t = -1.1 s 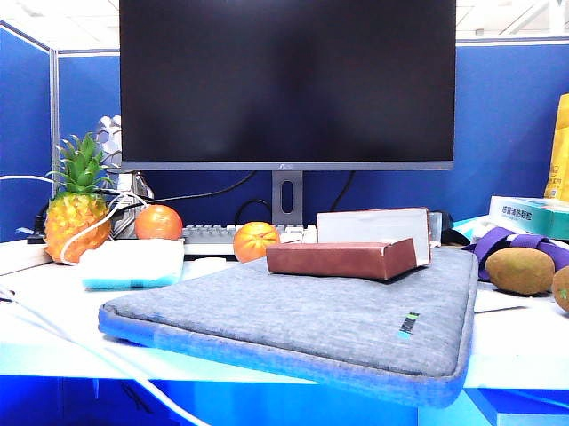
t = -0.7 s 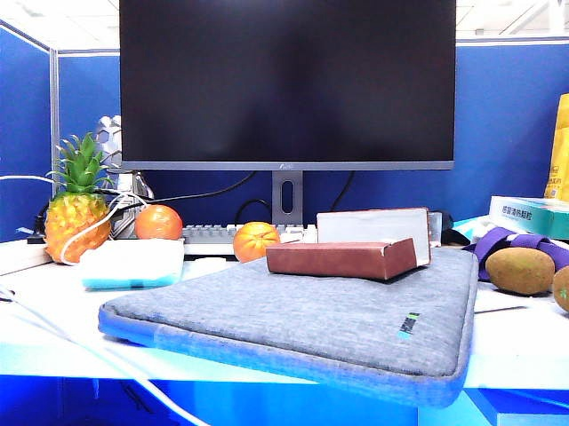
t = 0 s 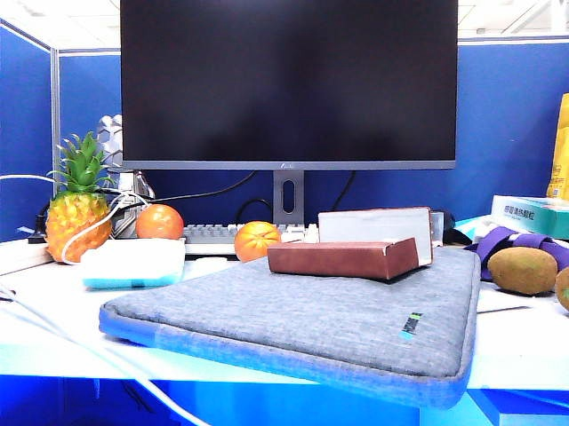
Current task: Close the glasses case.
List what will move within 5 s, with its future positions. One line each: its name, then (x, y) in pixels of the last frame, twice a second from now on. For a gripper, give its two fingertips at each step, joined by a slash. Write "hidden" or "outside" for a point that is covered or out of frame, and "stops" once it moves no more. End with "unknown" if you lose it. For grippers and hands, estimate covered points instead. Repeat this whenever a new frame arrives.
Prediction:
brown leather glasses case: (349, 247) (349, 247) (349, 247) (349, 247) (347, 245) (343, 251) (341, 257) stops
robot's left gripper: outside (88, 28)/(113, 20) (168, 72)/(177, 66) (188, 130)/(198, 124) (215, 142)/(225, 135) (212, 153)/(222, 146) (161, 79)/(180, 71) outside outside outside outside
robot's right gripper: outside (556, 17)/(556, 17) (464, 99)/(464, 99) (437, 200)/(437, 200) (376, 214)/(376, 214) (345, 232)/(345, 232) (347, 145)/(347, 145) outside outside outside outside

